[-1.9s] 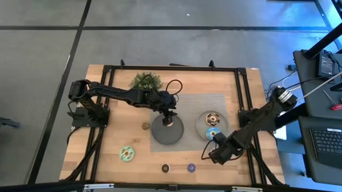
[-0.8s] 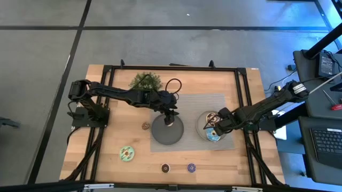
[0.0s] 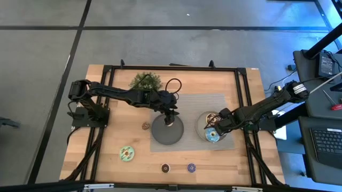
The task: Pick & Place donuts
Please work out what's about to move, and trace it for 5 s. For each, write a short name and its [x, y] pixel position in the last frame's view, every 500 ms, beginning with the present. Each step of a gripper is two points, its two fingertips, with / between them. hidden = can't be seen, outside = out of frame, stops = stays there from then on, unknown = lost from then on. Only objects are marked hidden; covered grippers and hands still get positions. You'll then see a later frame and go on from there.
robot's left gripper: [177, 108]/[179, 113] [175, 109]/[177, 114] [159, 113]/[161, 118] [146, 118]/[150, 122] [141, 122]/[145, 124] [142, 123]/[147, 125] [141, 125]/[145, 127] [142, 126]/[144, 126] [158, 122]/[158, 122] [161, 126]/[162, 126] [160, 127]/[161, 128]
robot's right gripper: [224, 128]/[230, 124] [223, 124]/[229, 120] [215, 107]/[220, 104] [204, 101]/[208, 96] [202, 98]/[206, 93] stops

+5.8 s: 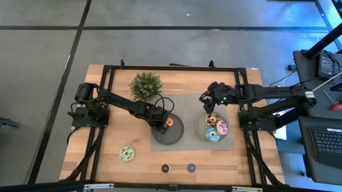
robot's left gripper: [159, 125]/[162, 128] [159, 125]/[163, 128] [160, 124]/[166, 128] [161, 123]/[167, 127] [161, 123]/[167, 127] [161, 123]/[167, 127] [161, 123]/[167, 127] [160, 122]/[166, 126] [150, 130]/[153, 137] [128, 145]/[135, 149] [119, 150]/[126, 154]
robot's right gripper: [201, 100]/[205, 95] [187, 117]/[189, 110] [184, 124]/[185, 117] [178, 129]/[179, 122] [174, 131]/[174, 124] [168, 133]/[168, 125] [169, 134]/[169, 127] [171, 129]/[171, 122] [188, 117]/[189, 110] [191, 109]/[192, 103] [190, 106]/[191, 99]

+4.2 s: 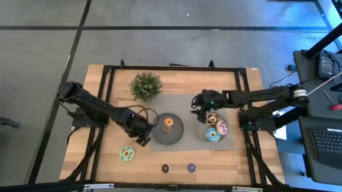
large green donut: [127, 154] [127, 154] [127, 154] hidden [153, 116] [168, 96] [174, 85] [175, 82] stops
robot's left gripper: [135, 136]/[141, 142] [122, 150]/[129, 154] [119, 150]/[126, 154] [126, 148]/[130, 150] [147, 120]/[149, 121] [167, 92]/[170, 94] [174, 80]/[177, 82] stops
robot's right gripper: [191, 112]/[192, 106] [191, 108]/[192, 101] [190, 106]/[191, 99] [189, 107]/[191, 101] [186, 110]/[187, 104] [182, 102]/[185, 95] [182, 98]/[185, 90] [182, 95]/[184, 90] [175, 90]/[178, 86] [177, 86]/[180, 82] [178, 84]/[178, 84]

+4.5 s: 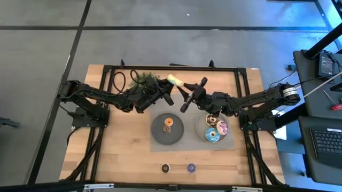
large green donut: [175, 81] [176, 80] [177, 80] [186, 92] [199, 113] [205, 126] stops
robot's left gripper: [174, 77]/[176, 80] [174, 79]/[176, 81] [172, 82]/[177, 87] [170, 91]/[175, 98] [171, 95]/[175, 102] [174, 99]/[177, 106] [174, 100]/[177, 107] [174, 101]/[177, 108] [173, 101]/[177, 108] [170, 109]/[173, 117] [167, 113]/[169, 120]
robot's right gripper: [177, 86]/[180, 82] [178, 84]/[178, 84] [180, 83]/[180, 83] [188, 82]/[188, 82] [208, 115]/[208, 115] [211, 125]/[211, 124] [209, 125]/[209, 125] [209, 124]/[209, 123] [208, 124]/[211, 122] [202, 114]/[204, 111] [187, 118]/[187, 114]

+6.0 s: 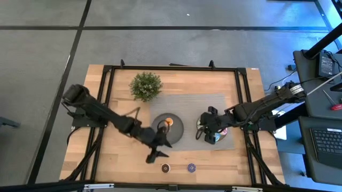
small dark chocolate donut: [166, 168] [166, 168] [166, 168] [166, 168] [166, 168] [165, 168] [164, 149] hidden hidden hidden hidden
robot's left gripper: [172, 147]/[169, 156] [168, 159]/[167, 167] [167, 161]/[166, 168] [167, 161]/[166, 168] [167, 162]/[166, 169] [166, 165]/[165, 167] [162, 143]/[162, 144] [160, 129]/[161, 130] [160, 120]/[161, 121] [161, 122]/[162, 124] [160, 121]/[163, 124]

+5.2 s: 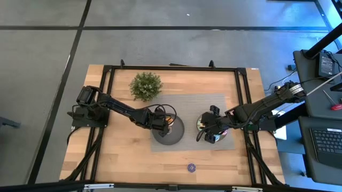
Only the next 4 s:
small purple donut: [191, 168] [191, 168] [191, 168] [191, 168] [191, 168] [190, 163] [184, 145] [177, 128] [175, 126]
robot's left gripper: [159, 120]/[163, 124] [158, 120]/[161, 124] [162, 117]/[165, 121] [168, 130]/[170, 135] [167, 132]/[170, 137] [167, 132]/[169, 138] [167, 132]/[169, 138] [167, 137]/[169, 143] [161, 154]/[162, 160]
robot's right gripper: [200, 128]/[201, 123] [200, 128]/[201, 123] [197, 134]/[198, 129] [195, 161]/[194, 156] [191, 168]/[190, 163] [192, 167]/[191, 164] [183, 145]/[183, 143] [177, 124]/[177, 123] [176, 125]/[177, 124]

